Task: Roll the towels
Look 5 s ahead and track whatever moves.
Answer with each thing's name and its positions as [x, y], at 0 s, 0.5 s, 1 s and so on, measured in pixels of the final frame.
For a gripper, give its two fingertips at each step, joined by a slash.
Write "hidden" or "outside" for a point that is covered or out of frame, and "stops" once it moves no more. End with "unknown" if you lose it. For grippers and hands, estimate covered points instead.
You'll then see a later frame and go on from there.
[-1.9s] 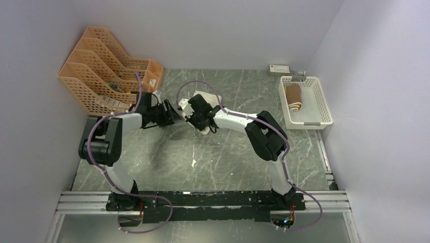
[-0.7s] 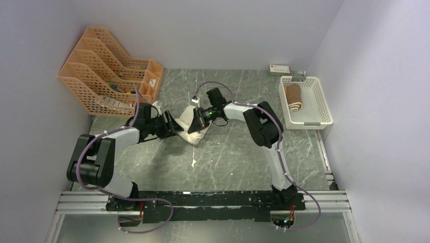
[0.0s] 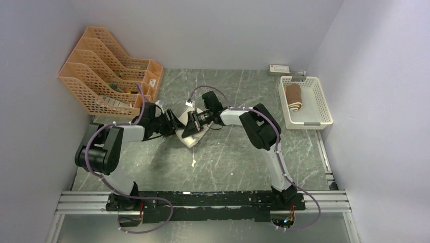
robot's left gripper: [178, 131]/[185, 127] [179, 128]/[186, 125] [181, 127]/[187, 124] [182, 126]/[188, 123] [183, 126]/[189, 123] [182, 125]/[188, 122] [166, 119]/[174, 114] [166, 124]/[174, 119] [175, 127]/[183, 122] stops
robot's right gripper: [182, 137]/[183, 137] [181, 138]/[189, 132] [184, 139]/[194, 129] [178, 136]/[190, 127] [179, 137]/[187, 131] [185, 135]/[186, 135] [185, 132]/[186, 131] [181, 131]/[182, 131] [182, 134]/[182, 134] [180, 128]/[187, 127] [178, 133]/[188, 123]

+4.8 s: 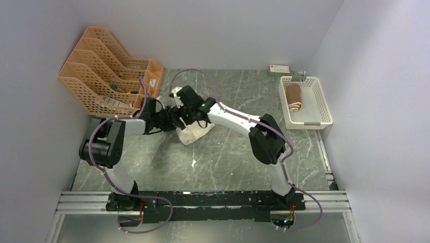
robot's left gripper: [178, 127]/[184, 124] [179, 126]/[184, 123] [180, 126]/[185, 123] [180, 125]/[186, 123] [180, 125]/[186, 123] [180, 126]/[185, 123] [170, 120]/[178, 115] [173, 126]/[181, 121] [181, 125]/[187, 121] stops
robot's right gripper: [179, 126]/[189, 118] [182, 138]/[193, 128] [179, 140]/[189, 131] [177, 138]/[188, 128] [181, 140]/[191, 131] [183, 137]/[187, 134] [186, 132]/[189, 130] [188, 131]/[191, 130] [188, 133]/[193, 133] [182, 128]/[195, 119] [186, 139]/[196, 126]

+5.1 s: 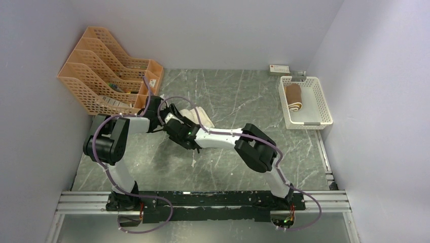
robot's left gripper: [182, 125]/[187, 121] [175, 121]/[184, 116] [174, 117]/[182, 112] [187, 121]/[194, 117] [187, 121]/[194, 117] [188, 120]/[195, 116] [188, 120]/[195, 116] [188, 120]/[195, 116] [187, 121]/[194, 117] [176, 114]/[183, 109] [168, 118]/[175, 113]
robot's right gripper: [189, 139]/[197, 129] [194, 133]/[196, 131] [201, 127]/[203, 126] [196, 131]/[203, 129] [184, 131]/[197, 120] [196, 133]/[208, 120] [191, 131]/[205, 119] [204, 115]/[220, 112] [193, 119]/[208, 115] [196, 117]/[210, 113] [201, 117]/[202, 116]

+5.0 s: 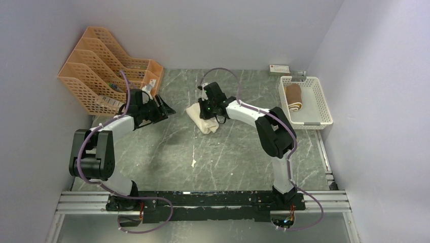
white towel: [202, 118] [188, 126] [188, 127] [188, 128] [188, 128] [187, 130] [186, 131] [184, 132] [186, 130] stops
robot's left gripper: [167, 117]/[175, 112] [169, 130]/[176, 124] [169, 134]/[176, 128] [170, 139]/[174, 136] [176, 134]/[179, 132] [179, 133]/[181, 131] [177, 138]/[179, 136] [174, 143]/[176, 141] [175, 135]/[178, 133] [179, 132]/[182, 130] [179, 132]/[181, 130]
robot's right gripper: [201, 117]/[202, 116] [184, 125]/[186, 124] [183, 126]/[193, 119] [188, 119]/[188, 119] [191, 124]/[191, 124] [183, 125]/[183, 125] [180, 128]/[180, 128] [175, 128]/[175, 128] [175, 126]/[176, 126] [188, 109]/[202, 100] [182, 138]/[191, 122]

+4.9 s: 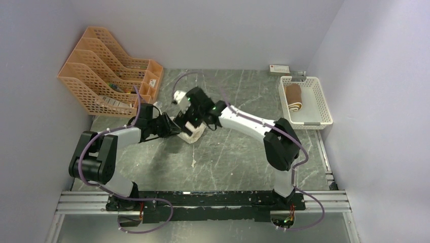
white towel: [188, 128] [188, 128] [188, 128] [188, 127] [190, 126] [194, 125] [194, 122] [194, 121] [194, 120] [195, 119] [197, 116]
robot's left gripper: [179, 132]/[181, 130] [179, 131]/[181, 130] [178, 131]/[181, 129] [176, 125]/[178, 123] [171, 109]/[174, 107] [186, 125]/[189, 124] [187, 121]/[191, 119] [189, 120]/[192, 119] [190, 120]/[193, 118] [187, 118]/[191, 115] [162, 92]/[167, 89]
robot's right gripper: [183, 130]/[194, 114] [184, 138]/[191, 125] [181, 140]/[190, 127] [186, 134]/[187, 133] [194, 129]/[195, 128] [190, 128]/[198, 127] [190, 132]/[202, 116] [189, 136]/[199, 119] [189, 132]/[199, 118] [192, 128]/[201, 119] [198, 121]/[204, 118]

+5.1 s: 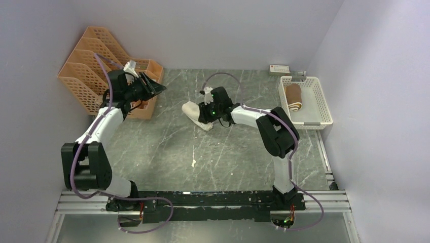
white towel: [198, 116] [240, 90] [277, 83] [310, 86] [317, 91] [309, 92] [305, 93] stops
robot's left gripper: [161, 91]/[166, 88] [159, 101]/[164, 98] [159, 99]/[163, 97] [161, 103]/[165, 101] [163, 106]/[166, 103] [164, 107]/[168, 104] [164, 107]/[168, 105] [163, 105]/[167, 103] [155, 90]/[164, 88] [150, 91]/[164, 93] [149, 89]/[164, 91]
robot's right gripper: [200, 121]/[204, 119] [228, 104]/[229, 104] [296, 75]/[299, 75] [330, 86]/[333, 87] [309, 98]/[311, 98] [306, 92]/[309, 93] [307, 91]/[310, 92] [302, 93]/[316, 97] [285, 75]/[306, 78] [237, 102]/[255, 104] [236, 93]/[254, 94]

